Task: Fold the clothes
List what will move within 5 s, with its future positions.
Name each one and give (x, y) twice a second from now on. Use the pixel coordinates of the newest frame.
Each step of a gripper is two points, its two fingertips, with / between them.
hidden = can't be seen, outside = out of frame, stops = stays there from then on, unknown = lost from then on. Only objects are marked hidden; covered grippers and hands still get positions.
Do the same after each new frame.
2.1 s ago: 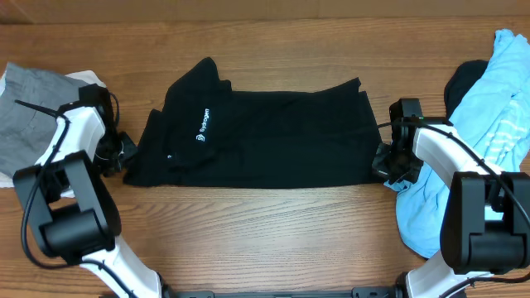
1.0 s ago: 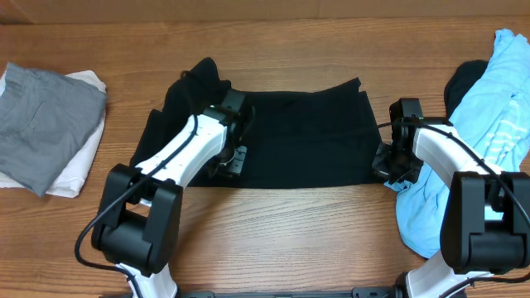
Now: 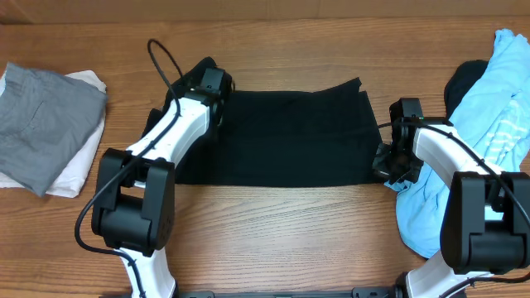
black t-shirt with white logo: (257, 135) (257, 135) (260, 145) (259, 151) (259, 151) (259, 151) (259, 151) (259, 151) (259, 152) (259, 158) (258, 167)
robot's left gripper: (178, 134)/(195, 135) (176, 166)/(187, 164) (167, 183)/(176, 181) (162, 146)/(192, 136) (170, 76)/(197, 68) (186, 83)/(204, 78) (199, 83)/(199, 82) (202, 82)/(202, 82) (191, 87)/(191, 87) (180, 107)/(180, 107) (163, 127)/(163, 127)
robot's right gripper: (385, 176)/(388, 177) (387, 180)/(387, 180) (388, 197)/(388, 197) (378, 156)/(400, 164) (369, 134)/(393, 141) (368, 126)/(391, 133) (367, 95)/(387, 99) (350, 97)/(362, 99) (370, 107)/(370, 107) (385, 131)/(385, 131) (396, 151)/(396, 151)

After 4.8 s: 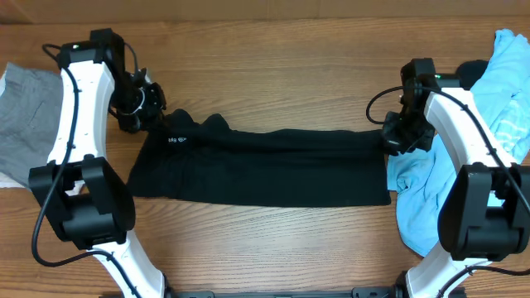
robot's left gripper: (169, 126)/(169, 126) (166, 132)/(167, 132) (170, 190)/(170, 189) (168, 196)/(169, 196) (165, 194)/(170, 190) (198, 158)/(205, 155) (201, 162)/(212, 158) (248, 180)/(251, 180) (237, 184)/(246, 183) (203, 178)/(206, 178) (193, 181)/(206, 178)
robot's right gripper: (396, 149)/(396, 149) (394, 161)/(395, 161) (394, 172)/(397, 173) (391, 192)/(399, 195) (371, 175)/(390, 180) stops

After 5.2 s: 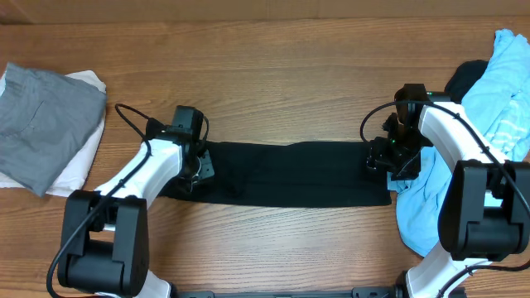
black t-shirt with white logo: (260, 172) (242, 162) (241, 163) (241, 163) (244, 165) (259, 168) (250, 170) (240, 171) (235, 171) stops
robot's left gripper: (189, 182)/(205, 177) (167, 173)/(182, 162) (164, 177)/(192, 158) (164, 178)/(192, 158) (163, 179)/(191, 160) (159, 179)/(191, 158) stops
robot's right gripper: (367, 173)/(393, 179) (364, 173)/(389, 180) (348, 167)/(374, 172) (340, 169)/(362, 171) (342, 172)/(342, 172) (382, 145)/(382, 145) (343, 156)/(344, 156) (301, 162)/(301, 162) (289, 167)/(289, 167) (280, 177)/(288, 174) (285, 162)/(293, 160)

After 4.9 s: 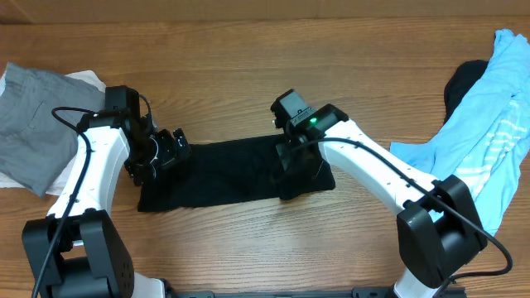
black t-shirt with white logo: (235, 171) (235, 171) (235, 171) (235, 171) (235, 171) (231, 169) (225, 165) (234, 164) (243, 166) stops
robot's left gripper: (159, 176)/(192, 155) (159, 177)/(192, 156) (158, 178)/(191, 157) (139, 175)/(176, 160) (153, 175)/(183, 166) (169, 172)/(170, 172) (138, 143)/(139, 143) (229, 136)/(233, 135) (233, 138)/(238, 137) (233, 143)/(237, 143) (240, 147)/(246, 146)
robot's right gripper: (290, 164)/(297, 162) (272, 162)/(280, 159) (271, 151)/(289, 146) (293, 148)/(319, 141) (295, 149)/(322, 144) (298, 148)/(325, 143) (341, 137)/(369, 137) (342, 141)/(370, 141) (338, 143)/(361, 143) (305, 170)/(308, 170) (285, 178)/(287, 179)

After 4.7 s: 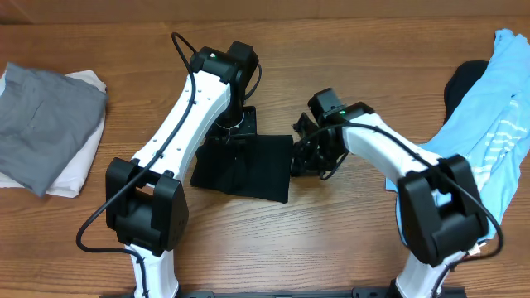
black t-shirt with white logo: (243, 166) (244, 165) (244, 164) (244, 164) (258, 160) (276, 156) (276, 156) (273, 160) (273, 165) (279, 164) (282, 169)
robot's left gripper: (235, 146)/(239, 146) (245, 145)/(255, 144) (229, 134)/(243, 131) (183, 123)/(200, 117) (190, 130)/(208, 124) (195, 130)/(213, 125) (221, 95)/(245, 92) (228, 142)/(244, 141) (205, 176)/(218, 176) (228, 116)/(264, 115) (257, 141)/(277, 138)
robot's right gripper: (293, 175)/(295, 175) (285, 179)/(287, 179) (292, 184)/(294, 184) (285, 153)/(297, 154) (290, 155)/(290, 155) (322, 148)/(339, 149) (308, 158)/(322, 159) (302, 184)/(315, 183) (322, 156)/(335, 154) (329, 158)/(354, 156) (329, 158)/(355, 156)

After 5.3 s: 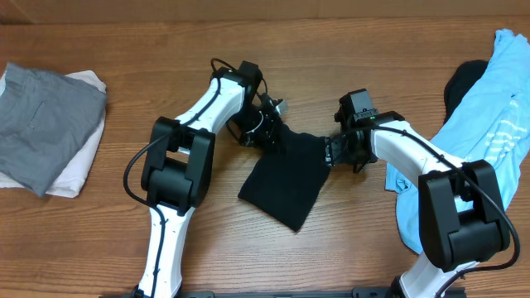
black t-shirt with white logo: (287, 176) (231, 128) (132, 112) (66, 103) (50, 105) (44, 113) (45, 118) stops
robot's left gripper: (282, 151)/(283, 151) (211, 102)/(213, 102) (87, 87)/(89, 86) (33, 86)/(34, 85) (3, 90)/(7, 86) outside/(4, 101) outside (139, 75)/(179, 64) (157, 144)/(200, 136) (138, 152)/(185, 146) (134, 176)/(182, 171)
robot's right gripper: (329, 158)/(355, 156) (340, 157)/(368, 157) (343, 157)/(371, 157) (343, 157)/(371, 157) (343, 157)/(371, 158) (344, 158)/(372, 159) (341, 157)/(373, 158) (323, 145)/(356, 147) (340, 117)/(377, 121) (379, 145)/(425, 144) (377, 162)/(423, 162)

